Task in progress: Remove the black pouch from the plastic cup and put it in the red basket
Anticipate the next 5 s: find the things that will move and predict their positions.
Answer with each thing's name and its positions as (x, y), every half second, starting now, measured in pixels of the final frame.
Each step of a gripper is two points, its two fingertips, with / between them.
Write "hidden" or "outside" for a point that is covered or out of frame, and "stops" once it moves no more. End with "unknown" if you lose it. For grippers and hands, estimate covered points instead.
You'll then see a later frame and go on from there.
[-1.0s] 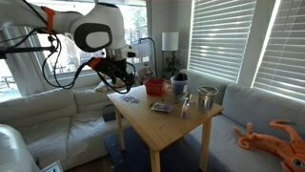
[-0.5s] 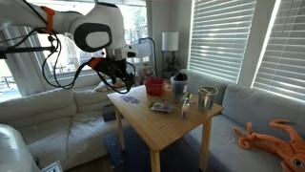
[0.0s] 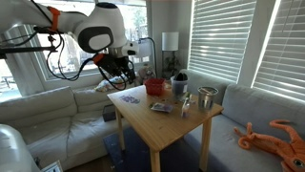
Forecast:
black pouch: (180, 84) (180, 84) (180, 84) (180, 84) (180, 84) (181, 84) (183, 79) (183, 68) (177, 55) (160, 52) (153, 63)
gripper: (131, 84)/(121, 76) (146, 73)/(138, 66) (167, 74)/(159, 66) (174, 74)/(167, 68) (180, 77)/(173, 71) (179, 79)/(175, 76) (179, 74)/(179, 73) (181, 64)/(180, 64) (174, 51)/(174, 51) (155, 42)/(155, 41) (147, 56)/(147, 56)

